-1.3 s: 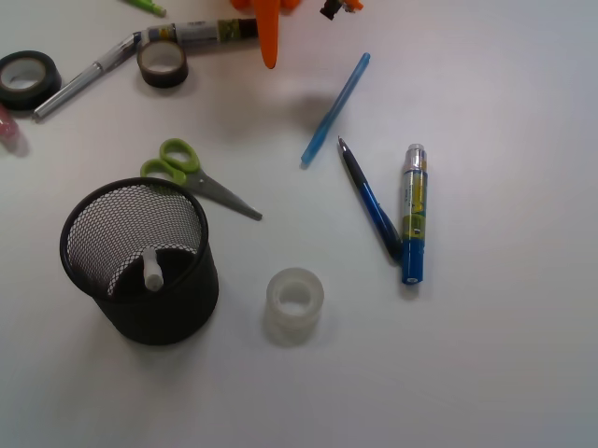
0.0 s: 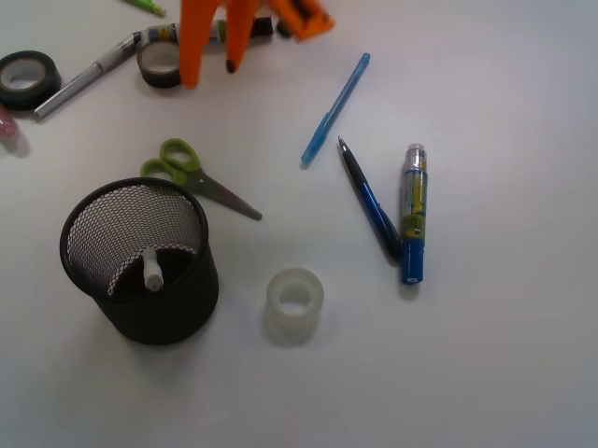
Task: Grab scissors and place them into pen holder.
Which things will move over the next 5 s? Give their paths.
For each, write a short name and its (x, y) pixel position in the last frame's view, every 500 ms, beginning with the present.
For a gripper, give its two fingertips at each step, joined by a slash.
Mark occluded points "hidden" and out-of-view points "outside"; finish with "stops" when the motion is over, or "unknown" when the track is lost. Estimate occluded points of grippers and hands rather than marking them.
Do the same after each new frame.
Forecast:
green-handled scissors: (194, 181) (194, 181) (194, 181) (195, 181) (196, 184) (174, 108) (151, 32) (157, 54) (112, 108) (94, 163) (86, 212)
orange gripper: (189, 88)/(232, 72) (173, 126)/(206, 105) (155, 159)/(183, 135) (157, 174)/(187, 147) (158, 176)/(184, 153) (128, 97)/(153, 82) (99, 17)/(122, 10) (90, 23)/(100, 22) (46, 79)/(69, 82) (37, 130)/(62, 143) (33, 171)/(58, 191)

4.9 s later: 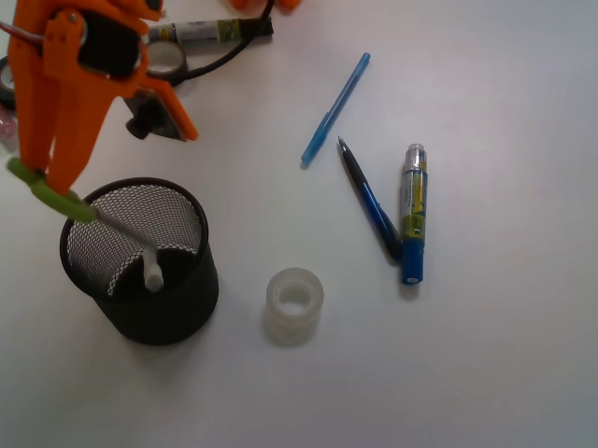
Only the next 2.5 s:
green-handled scissors: (81, 207) (105, 232) (129, 256) (134, 261) stops
white marker: (152, 269) (146, 273) (140, 276) stops
orange gripper: (33, 171)/(58, 191) outside outside outside outside (273, 69)/(275, 67)

